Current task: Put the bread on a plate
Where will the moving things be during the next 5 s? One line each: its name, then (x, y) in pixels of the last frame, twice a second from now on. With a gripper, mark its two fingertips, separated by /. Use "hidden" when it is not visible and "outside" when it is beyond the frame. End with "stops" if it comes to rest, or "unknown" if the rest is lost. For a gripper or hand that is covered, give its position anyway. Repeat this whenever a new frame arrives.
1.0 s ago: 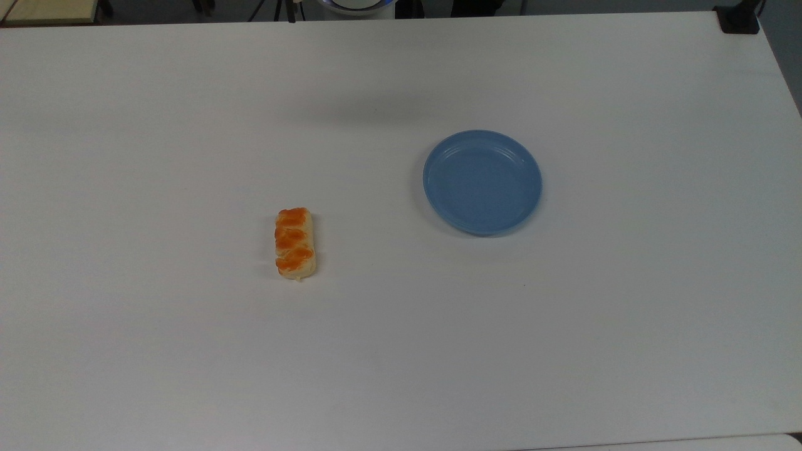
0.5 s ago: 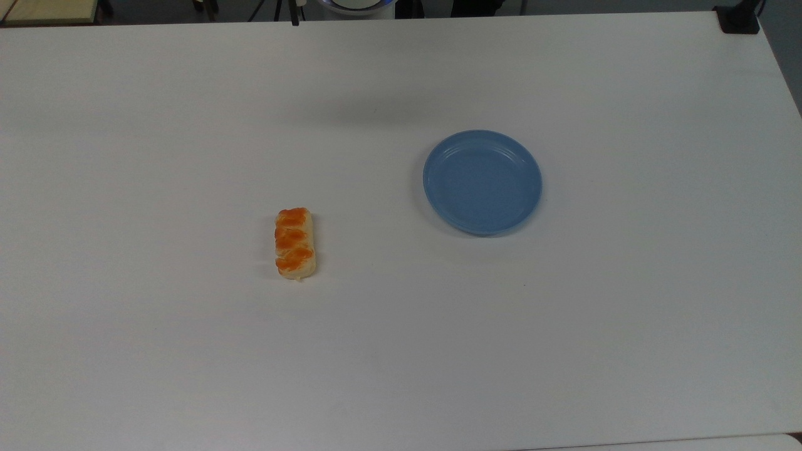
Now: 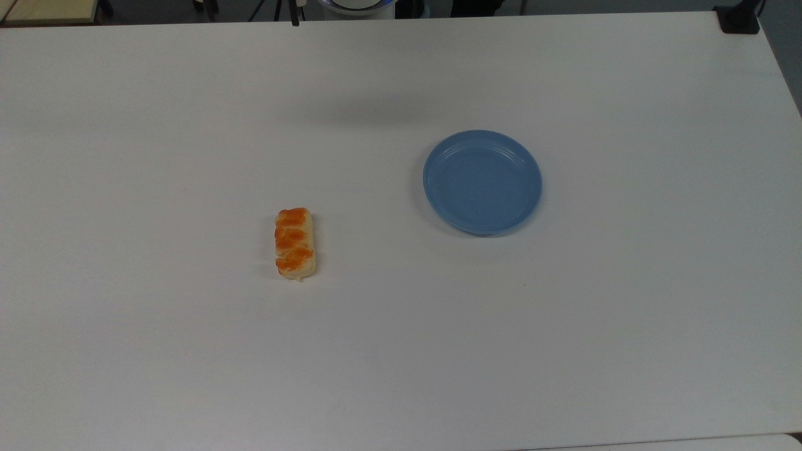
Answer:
golden bread loaf: (294, 243) (294, 243) (294, 243) (294, 243) (294, 243) (294, 243) (294, 243) (294, 243) (297, 243) (335, 229) (443, 184)
gripper: (219, 16)/(293, 21) (219, 17)/(293, 22) (225, 20)/(300, 24) (230, 47)/(302, 51) (249, 138)/(314, 141) (256, 202)/(317, 205) (272, 219)/(330, 219) (266, 232)/(322, 233) (275, 240)/(310, 241) (318, 224)/(353, 224) (441, 172)/(476, 174)

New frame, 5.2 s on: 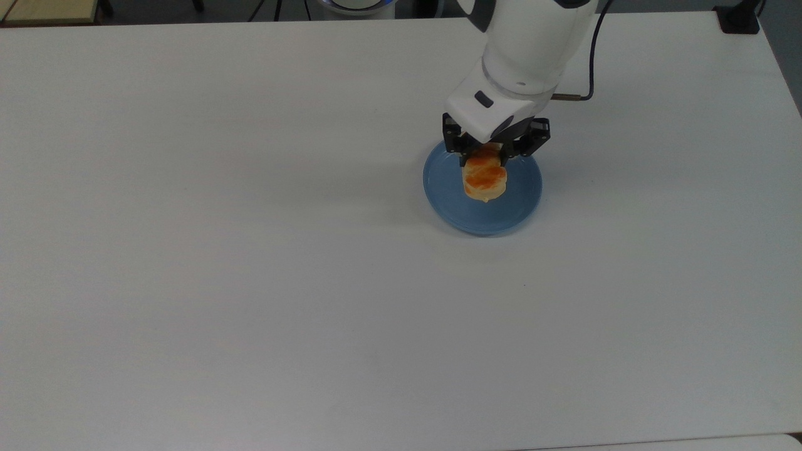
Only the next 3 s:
golden bread loaf: (484, 168) (480, 166) (486, 175) (484, 182) (488, 183) stops
gripper: (464, 161)/(498, 163) (462, 154)/(494, 158) (472, 171)/(503, 176) (467, 169)/(501, 175) (463, 167)/(506, 175) (392, 99)/(455, 114) (224, 18)/(300, 26)

